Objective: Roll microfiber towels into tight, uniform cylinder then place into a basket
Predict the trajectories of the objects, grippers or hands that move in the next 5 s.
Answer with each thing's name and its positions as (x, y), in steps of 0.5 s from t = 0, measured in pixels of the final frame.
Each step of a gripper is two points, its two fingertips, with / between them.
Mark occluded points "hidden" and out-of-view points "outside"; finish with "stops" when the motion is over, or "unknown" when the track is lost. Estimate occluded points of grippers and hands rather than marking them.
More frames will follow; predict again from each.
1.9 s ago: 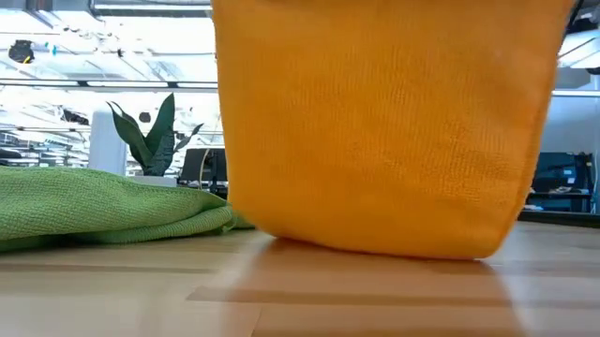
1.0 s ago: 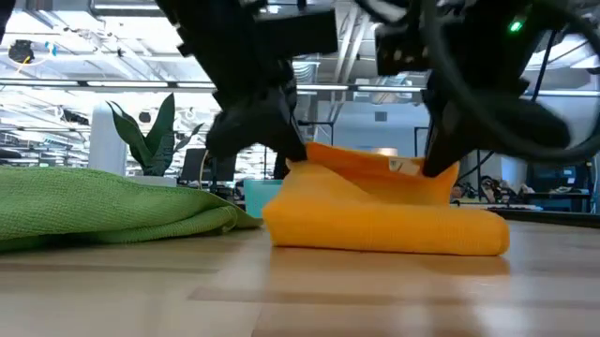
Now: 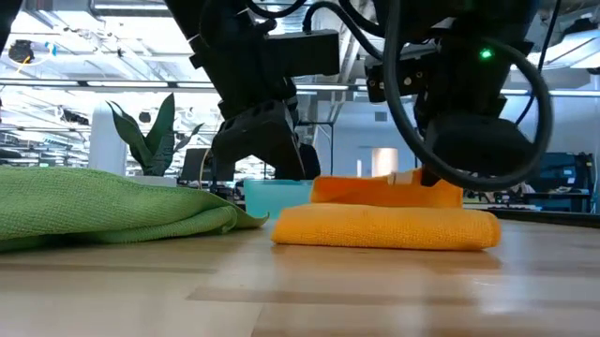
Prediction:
orange microfiber towel: (384, 213) (384, 202) (381, 206) (380, 220) (381, 226) (381, 226) (381, 226) (381, 226) (381, 226) (368, 225) (361, 225)
robot's left gripper: (300, 168)/(300, 173) (251, 152)/(250, 162) (218, 141)/(216, 151) (217, 129)/(216, 138) (218, 129)/(217, 139) (266, 140)/(267, 149) (386, 129)/(390, 132) (368, 148)/(371, 145) (339, 188)/(343, 187) (309, 211)/(315, 210) (320, 190)/(325, 189)
robot's right gripper: (426, 184)/(426, 184) (418, 169)/(418, 168) (399, 167)/(399, 167) (399, 184)/(401, 178) (403, 164)/(408, 149) (427, 90)/(434, 87) (442, 89)/(447, 91) (443, 93)/(448, 94) (438, 92)/(443, 94) stops

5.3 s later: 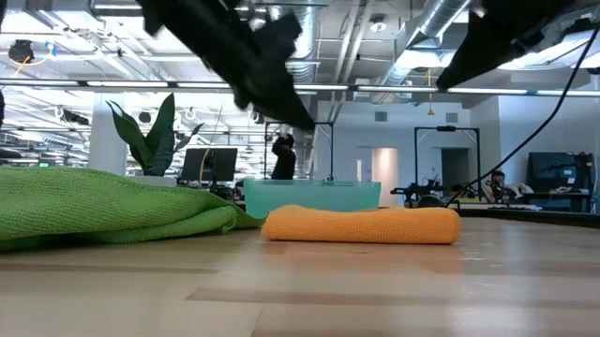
robot's left gripper: (309, 125)/(313, 125) (254, 23)/(251, 23) (229, 6)/outside (233, 36)/(217, 24) (261, 104)/(245, 112) (290, 129)/(279, 135) (310, 183)/(302, 200) (297, 213)/(289, 230) (291, 223)/(284, 237) (288, 225)/(281, 239) (285, 233)/(281, 239)
robot's right gripper: (438, 85)/(442, 86) outside/(419, 9) (460, 9)/(447, 18) (420, 60)/(412, 63) (423, 57)/(412, 63) (428, 122)/(405, 115) (421, 183)/(400, 172) (432, 219)/(412, 205) (429, 221)/(411, 209) (427, 230)/(412, 217) (426, 230)/(411, 218)

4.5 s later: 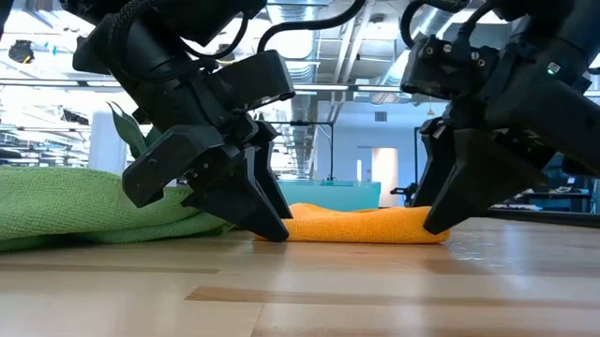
orange microfiber towel: (353, 225) (355, 225) (356, 225) (357, 225) (357, 225) (355, 226) (365, 225) (374, 225) (379, 227) (383, 228) (386, 231)
robot's left gripper: (288, 225)/(281, 239) (285, 233)/(281, 239) (288, 236)/(288, 236) (289, 236)/(289, 236) (289, 235)/(289, 236) (288, 236)/(288, 237) (279, 225)/(279, 224) (267, 210)/(267, 208) (276, 215)/(276, 213) (282, 216)/(282, 214) (281, 222)/(282, 218)
robot's right gripper: (427, 230)/(412, 217) (426, 230)/(411, 218) (434, 209)/(416, 199) (420, 196)/(402, 188) (417, 209)/(401, 201) (416, 252)/(401, 238) (434, 250)/(431, 250) (506, 237)/(499, 239) (488, 253)/(484, 254) (487, 267)/(484, 268) (491, 271)/(489, 272)

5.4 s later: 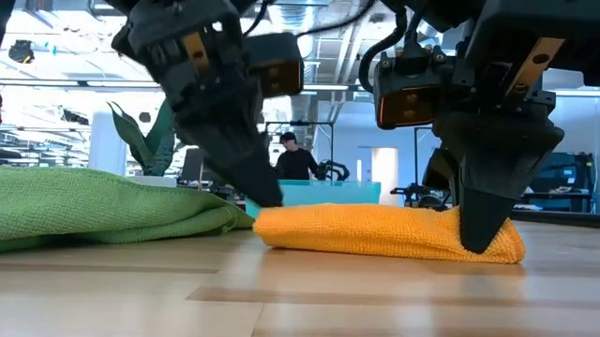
robot's left gripper: (282, 203)/(280, 193) (296, 128)/(274, 115) (304, 208)/(292, 209) (309, 207)/(303, 213) (315, 174)/(311, 177) (284, 175)/(264, 176) (313, 213)/(303, 219) (319, 215)/(317, 218) (307, 226)/(306, 229) stops
robot's right gripper: (491, 272)/(489, 273) (489, 272)/(488, 272) (488, 271)/(486, 272) (487, 271)/(486, 272) (487, 271)/(485, 272) (487, 271)/(484, 272) (487, 271)/(485, 272) (487, 271)/(484, 272) (469, 265)/(463, 268) (480, 258)/(469, 265) (468, 262)/(457, 266)

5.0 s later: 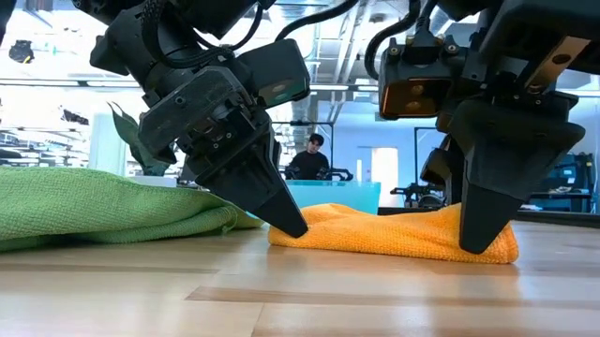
robot's left gripper: (305, 227)/(304, 230) (304, 228)/(304, 230) (303, 230)/(303, 232) (301, 231)/(304, 231) (302, 231)/(306, 230) (300, 232)/(305, 231) (301, 231)/(306, 230) (305, 229)/(310, 227) (305, 228)/(311, 227) (294, 224)/(307, 225) (293, 203)/(296, 207)
robot's right gripper: (468, 262)/(457, 266) (473, 263)/(460, 267) (485, 252)/(459, 262) (553, 187)/(517, 194) (491, 142)/(461, 146) (428, 202)/(427, 202) (455, 228)/(455, 228) (459, 235)/(458, 235) (464, 238)/(463, 238) (466, 240)/(466, 239) (486, 244)/(485, 243)

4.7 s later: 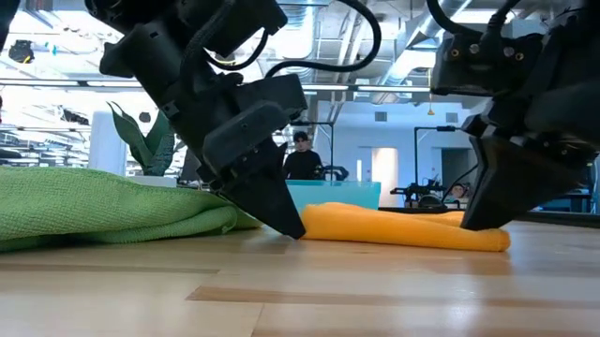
orange microfiber towel: (402, 227) (406, 227) (409, 227) (412, 227) (412, 227) (416, 227) stops
robot's left gripper: (290, 230)/(299, 234) (317, 165)/(311, 169) (327, 147)/(323, 158) (344, 119)/(334, 136) (348, 181)/(343, 212) (338, 218)/(336, 240) (332, 161)/(329, 183) (340, 145)/(335, 167) (340, 180)/(336, 199) (338, 189)/(334, 208) (338, 193)/(333, 211)
robot's right gripper: (474, 242)/(474, 241) (486, 244)/(485, 243) (484, 244)/(483, 243) (484, 244)/(483, 243) (487, 245)/(487, 245) (495, 247)/(493, 246) stops

